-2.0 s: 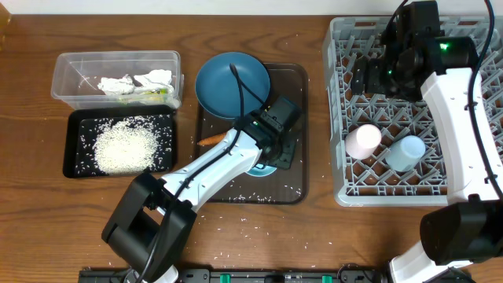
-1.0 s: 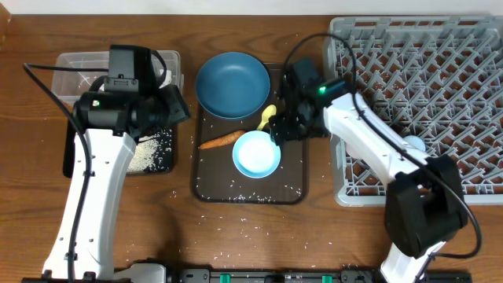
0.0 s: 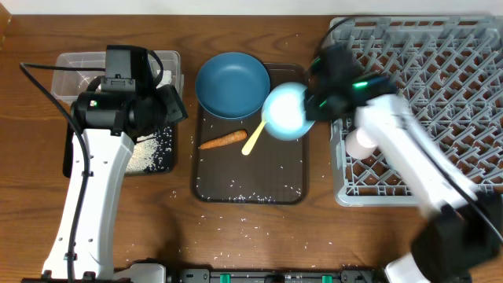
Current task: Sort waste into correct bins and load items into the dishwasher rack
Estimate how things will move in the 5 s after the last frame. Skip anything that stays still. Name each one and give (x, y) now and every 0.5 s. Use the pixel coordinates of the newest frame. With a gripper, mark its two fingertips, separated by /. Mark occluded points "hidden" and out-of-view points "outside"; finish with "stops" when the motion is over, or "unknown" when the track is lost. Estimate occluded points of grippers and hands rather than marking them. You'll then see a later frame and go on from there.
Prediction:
light blue bowl: (288, 112) (394, 16) (402, 28) (385, 44) (371, 62) stops
dark blue plate: (233, 85) (233, 85) (233, 85) (233, 85) (233, 85) (233, 85) (233, 91) (255, 76) (387, 8) (476, 31) (480, 37)
orange carrot: (223, 140) (223, 140) (223, 140) (223, 140) (223, 140) (223, 140) (223, 140) (218, 154) (214, 159) stops
robot's right gripper: (316, 106)/(316, 106) (435, 10)/(435, 10) (413, 34)/(413, 34) (390, 45)/(395, 42) (349, 47)/(376, 33) (262, 57)/(292, 49) (263, 97)/(268, 97) (287, 82)/(287, 82) outside outside outside

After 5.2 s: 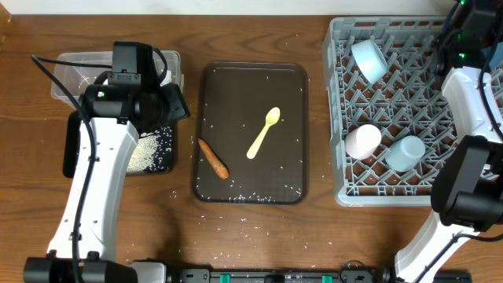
dark blue plate: (481, 39) (464, 42) (454, 45) hidden (456, 45) stops
yellow spoon: (264, 132) (264, 132) (264, 132) (264, 132) (264, 132) (264, 132) (264, 132) (264, 132) (260, 130) (259, 132) (318, 95)
robot's left gripper: (164, 115)/(183, 106) (164, 113)/(183, 104) (164, 112)/(183, 103) (164, 112)/(183, 103) (164, 112)/(183, 103) (164, 112)/(183, 103) (157, 112)/(177, 103) (155, 112)/(175, 103) (155, 115)/(175, 107) (155, 115)/(175, 107) (148, 117)/(182, 104)
robot's right gripper: outside (466, 36)/(482, 26) (435, 48)/(470, 30) (432, 54)/(476, 40) (419, 39)/(468, 30) (349, 51)/(380, 48) (267, 104)/(285, 107) (266, 128)/(278, 131) (261, 132)/(263, 132) (254, 132)/(254, 132) (321, 79)/(321, 79)

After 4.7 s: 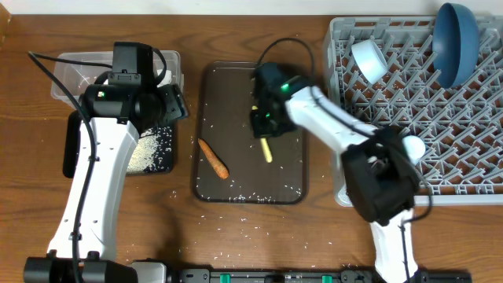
yellow spoon: (261, 134) (355, 69) (356, 70) (345, 101) stops
orange carrot: (214, 159) (214, 159) (214, 159) (214, 159) (214, 159) (198, 153) (183, 146) (162, 142) (120, 147) (115, 153) (115, 153)
robot's left gripper: (150, 117)/(180, 105) (148, 117)/(182, 103) (148, 117)/(182, 103) (148, 119)/(183, 104) (194, 153)/(224, 141) (207, 167)/(226, 160) (213, 165)/(217, 164) (137, 135)/(140, 131) (113, 152)/(116, 145) (107, 158)/(117, 138) (82, 142)/(95, 107)
robot's right gripper: (265, 131)/(265, 131) (357, 69)/(357, 69) (351, 68)/(361, 66) (344, 68)/(364, 65) (339, 66)/(368, 62) (340, 66)/(368, 63) (340, 67)/(368, 64) (340, 67)/(370, 64) (341, 67)/(370, 64) (342, 67)/(370, 64) (385, 47)/(445, 32)

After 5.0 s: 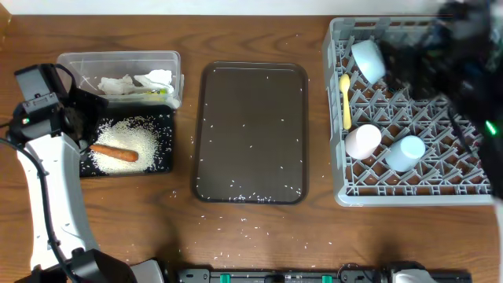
robot's left gripper: (82, 142)/(95, 107) (81, 144)/(96, 105) (81, 144)/(96, 105) (81, 145)/(96, 105) (81, 145)/(96, 105) (81, 145)/(96, 105) (77, 134)/(96, 95) (117, 138)/(158, 126) (131, 166)/(171, 158) stops
robot's right gripper: (385, 47)/(445, 32) (440, 94)/outside (398, 122)/(457, 118) (369, 155)/(414, 150) (361, 163)/(403, 158) stops

